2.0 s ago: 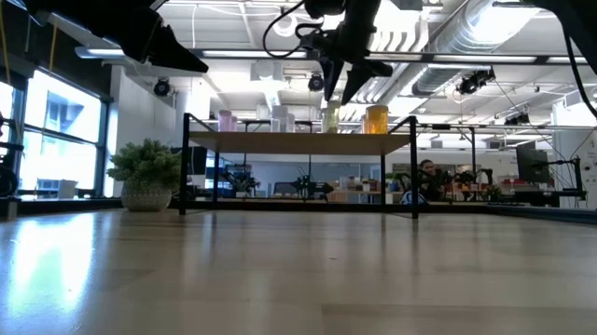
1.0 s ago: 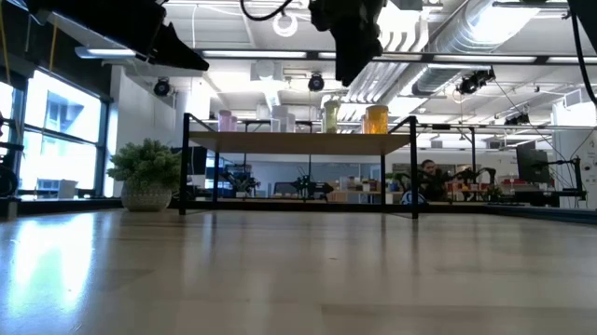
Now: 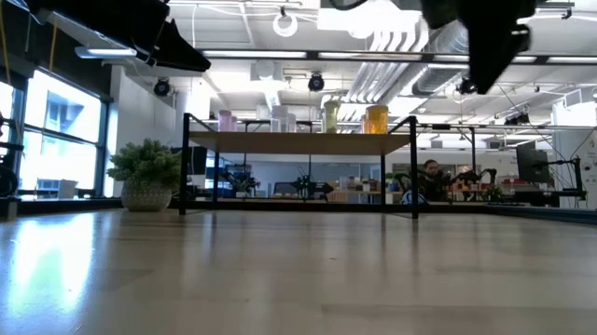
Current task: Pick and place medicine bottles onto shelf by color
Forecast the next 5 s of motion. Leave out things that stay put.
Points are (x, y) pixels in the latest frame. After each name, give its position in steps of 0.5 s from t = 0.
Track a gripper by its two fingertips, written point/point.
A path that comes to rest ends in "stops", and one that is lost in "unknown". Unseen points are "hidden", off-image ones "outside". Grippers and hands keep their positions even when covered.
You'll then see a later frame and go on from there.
clear bottle with white cap: hidden hidden hidden hidden hidden hidden hidden hidden hidden (498, 12) (373, 34)
robot's left gripper: (207, 68)/(211, 66) (207, 68)/(211, 66) (207, 68)/(211, 66) (207, 68)/(211, 66) (207, 68)/(211, 66) (207, 68)/(211, 66) (207, 68)/(211, 66) (207, 68)/(211, 66) (208, 67)/(211, 65) (214, 65)/(211, 57) (239, 91)/(236, 86)
robot's right gripper: (472, 87)/(479, 96) (568, 73)/(578, 85) outside outside outside outside outside outside outside outside/(481, 1) (365, 29)/(372, 40)

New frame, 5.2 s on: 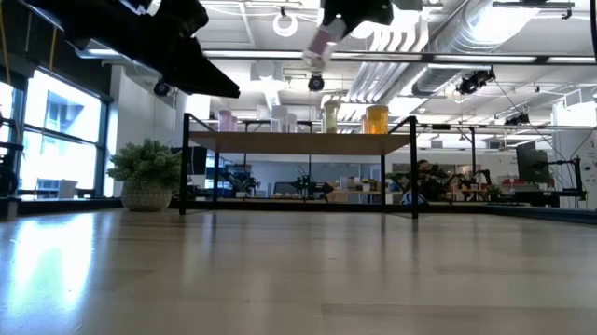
clear bottle with white cap: (324, 43) (295, 55) (281, 76) (280, 76) (280, 76) (279, 77) (270, 71) (259, 66) (262, 82) (265, 98) (266, 108)
robot's left gripper: (240, 95)/(238, 91) (249, 73)/(249, 69) (257, 61)/(256, 50) (279, 80)/(281, 69) (282, 82)/(282, 73) (281, 82)/(281, 73) (275, 82)/(276, 76) (254, 63)/(259, 55) (255, 82)/(262, 76) (265, 106)/(275, 103) (267, 113)/(277, 112)
robot's right gripper: (330, 28)/(337, 39) (291, 28)/(298, 40) (285, 62)/(290, 72) (282, 60)/(287, 71) (286, 62)/(291, 73) (285, 61)/(290, 73) (287, 49)/(296, 67) (290, 24)/(300, 40) stops

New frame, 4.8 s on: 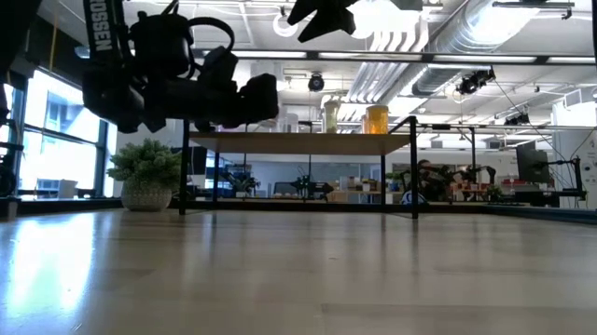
robot's left gripper: (266, 114)/(276, 112) (263, 115)/(274, 114) (256, 116)/(272, 115) (253, 117)/(274, 115) (255, 112)/(276, 109) (255, 97)/(276, 93) (251, 77)/(271, 73) (226, 66)/(238, 68) (236, 93)/(236, 93) (240, 113)/(240, 113) (255, 117)/(255, 117)

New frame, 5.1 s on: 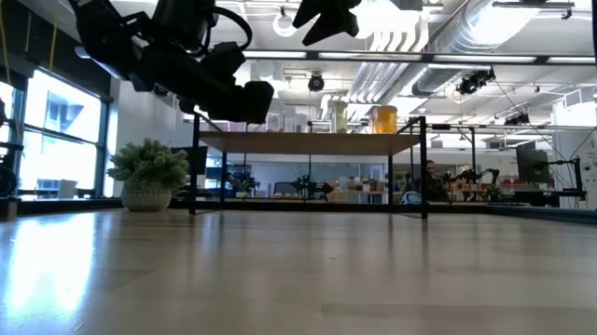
robot's left gripper: (257, 118)/(257, 118) (255, 107)/(255, 107) (234, 68)/(234, 68) (200, 57)/(200, 57) (187, 68)/(187, 68) stops
robot's right gripper: (296, 27)/(305, 44) (296, 28)/(305, 44) (277, 9)/(287, 27) (253, 18)/(264, 29) (252, 28)/(265, 39) (253, 28)/(265, 40) (254, 70)/(263, 73) (251, 90)/(260, 91) (263, 102)/(272, 100) (271, 100)/(281, 96) (268, 82)/(279, 79)

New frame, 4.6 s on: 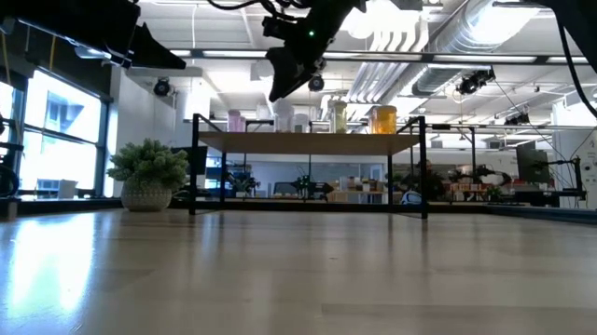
robot's right gripper: (272, 99)/(282, 96) (269, 74)/(280, 72) (289, 71)/(305, 79) (291, 88)/(307, 97) (293, 105)/(310, 112) (294, 113)/(312, 119) (290, 112)/(308, 119) (286, 109)/(304, 118) (279, 104)/(297, 114) (274, 99)/(291, 110) (281, 62)/(294, 73)

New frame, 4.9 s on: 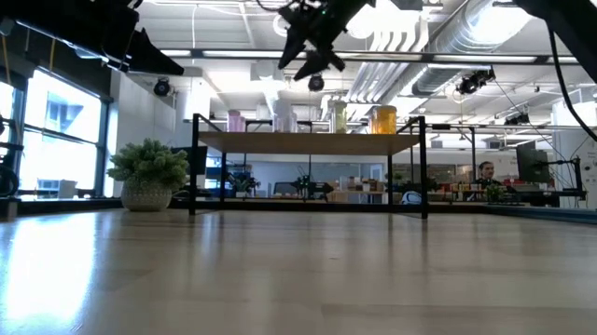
robot's left gripper: (184, 71)/(184, 71) (184, 71)/(184, 71) (184, 70)/(184, 70) (184, 71)/(184, 71) (184, 71)/(184, 71) (184, 71)/(184, 71) (184, 71)/(184, 71) (182, 72)/(182, 72) (183, 71)/(183, 71) (189, 45)/(189, 45) (184, 35)/(184, 35)
robot's right gripper: (279, 70)/(294, 81) (300, 50)/(310, 61) (327, 48)/(332, 59) (354, 63)/(355, 69) (392, 91)/(392, 95) (440, 83)/(445, 91) (483, 117)/(492, 122) (518, 148)/(525, 154) (534, 140)/(536, 150) (582, 59)/(564, 80) outside

